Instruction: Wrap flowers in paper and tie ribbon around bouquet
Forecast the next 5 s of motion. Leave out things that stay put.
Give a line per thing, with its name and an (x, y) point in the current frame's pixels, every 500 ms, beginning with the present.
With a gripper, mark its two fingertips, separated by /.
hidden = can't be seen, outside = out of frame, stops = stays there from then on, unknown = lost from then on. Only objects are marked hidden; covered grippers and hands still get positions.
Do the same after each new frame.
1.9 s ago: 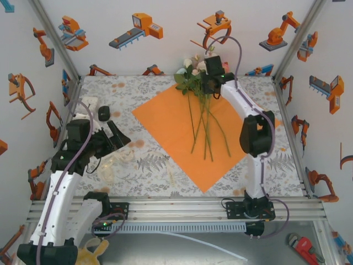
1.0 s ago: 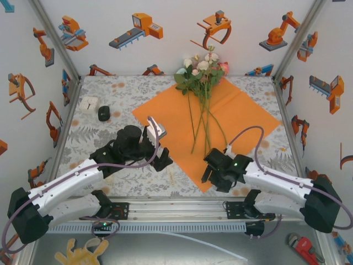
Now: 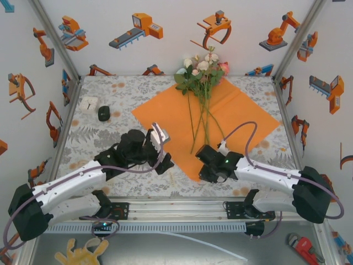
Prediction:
orange wrapping paper: (205, 125) (205, 123) (205, 121) (205, 120) (204, 120) stops
robot's left gripper: (166, 141)/(176, 158) (186, 151)/(191, 170) (199, 151)/(199, 152) (199, 147)/(199, 147) (194, 142)/(194, 142) (189, 135)/(189, 135) (186, 134)/(186, 134) (182, 133)/(182, 133) (177, 133)/(178, 134) (178, 133)/(183, 134) (169, 127)/(178, 130)
robot's right gripper: (206, 169)/(206, 169) (208, 150)/(208, 150) (211, 143)/(219, 147) (213, 156)/(225, 145) (208, 150)/(215, 143) (210, 142)/(213, 140) (201, 143)/(215, 135) (207, 147)/(208, 147) (207, 138)/(207, 138) (212, 142)/(216, 141) (212, 138)/(223, 137)

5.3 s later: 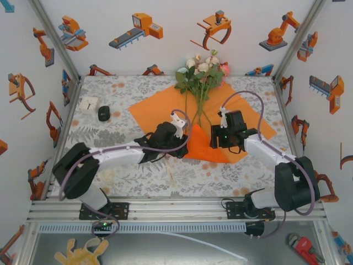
robot's left gripper: (183, 140)/(190, 144) (184, 137)/(190, 139) (176, 136)/(182, 137) (171, 132)/(178, 134) (189, 143)/(189, 143) (188, 142)/(190, 143) (186, 135)/(189, 136) (195, 136)/(196, 137) (196, 149)/(197, 150) (189, 143)/(190, 144) (182, 142)/(183, 142)
robot's right gripper: (212, 137)/(222, 136) (213, 131)/(223, 134) (204, 147)/(212, 152) (214, 147)/(221, 153) (222, 146)/(227, 152) (227, 146)/(233, 152) (226, 144)/(232, 151) (226, 144)/(232, 151) (226, 144)/(232, 151) (227, 144)/(235, 151) (192, 137)/(198, 142)

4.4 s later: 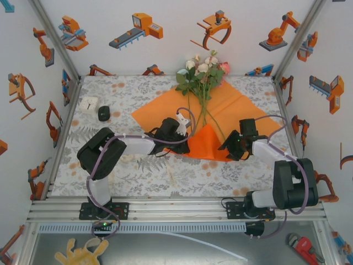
robot's left gripper: (191, 143)/(192, 144) (182, 142)/(183, 142) (176, 141)/(178, 142) (163, 142)/(164, 141) (157, 138)/(160, 137) (172, 136)/(174, 137) (192, 149)/(195, 150) (187, 148)/(190, 150) (182, 145)/(184, 146) (182, 145)/(184, 146) (176, 144)/(179, 144)
robot's right gripper: (226, 144)/(233, 150) (202, 136)/(209, 141) (191, 140)/(195, 145) (196, 140)/(201, 146) (208, 146)/(213, 151) (218, 147)/(224, 152) (231, 151)/(236, 158) (233, 153)/(237, 160) (231, 151)/(236, 157) (205, 146)/(205, 146) (225, 154)/(225, 154)

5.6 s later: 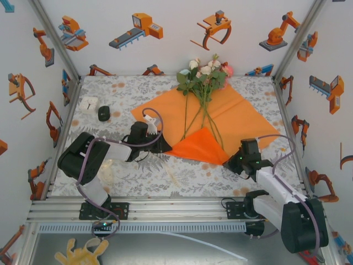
orange wrapping paper: (205, 122) (205, 122) (205, 122) (205, 122) (205, 122) (205, 122) (206, 123) (207, 125) (208, 128) (209, 129) (211, 129)
bunch of artificial flowers: (203, 98) (203, 98) (203, 98) (203, 98) (203, 98) (203, 98) (203, 98) (196, 100) (190, 101) stops
robot's left gripper: (168, 141)/(171, 141) (167, 141)/(170, 141) (166, 141)/(171, 141) (149, 122)/(160, 121) (117, 101)/(128, 95) (130, 104)/(142, 99) (144, 105)/(151, 102) (153, 100)/(153, 100) (161, 99)/(162, 99) (167, 99)/(167, 98) (177, 101)/(179, 100)
robot's right gripper: (231, 159)/(231, 159) (238, 161)/(238, 161) (237, 157)/(238, 157) (214, 142)/(215, 143) (195, 136)/(197, 137) (193, 132)/(196, 134) (197, 136)/(199, 137) (199, 141)/(202, 142) (191, 141)/(195, 142) (171, 152)/(184, 151) (178, 150)/(181, 150)

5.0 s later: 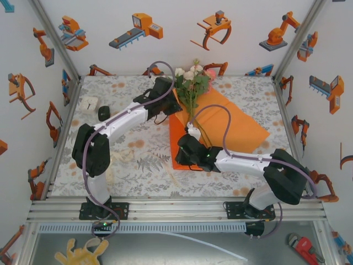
robot's left gripper: (177, 101)/(179, 100) (164, 100)/(179, 99) (165, 110)/(171, 110) (148, 93)/(151, 91) (178, 106)/(180, 105) (178, 105)/(180, 104) (176, 104)/(180, 102) (171, 86)/(176, 84) (168, 88)/(174, 86) (164, 86)/(172, 84) (171, 100)/(179, 99)
robot's right gripper: (178, 150)/(181, 150) (189, 155)/(191, 155) (191, 154)/(194, 154) (191, 155)/(194, 155) (186, 153)/(192, 155) (189, 144)/(199, 146) (180, 146)/(185, 149) (176, 150)/(182, 152) (176, 151)/(181, 154) (186, 113)/(193, 118) (201, 111)/(209, 115)

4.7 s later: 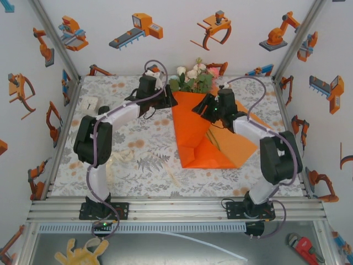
robot's left gripper: (168, 97)/(176, 95) (175, 101)/(182, 100) (174, 98)/(182, 97) (173, 96)/(181, 95) (170, 88)/(175, 86) (168, 92)/(175, 89) (161, 87)/(170, 83) (174, 139)/(177, 139) (175, 144)/(179, 143) (179, 144)/(184, 144) (178, 145)/(183, 144)
robot's right gripper: (199, 103)/(206, 108) (198, 102)/(206, 105) (169, 141)/(175, 142) (176, 152)/(181, 154) (175, 154)/(179, 156) (174, 143)/(179, 144) (184, 133)/(190, 136) (190, 137)/(196, 139) (191, 125)/(197, 129) (176, 111)/(181, 115) (168, 116)/(169, 117)

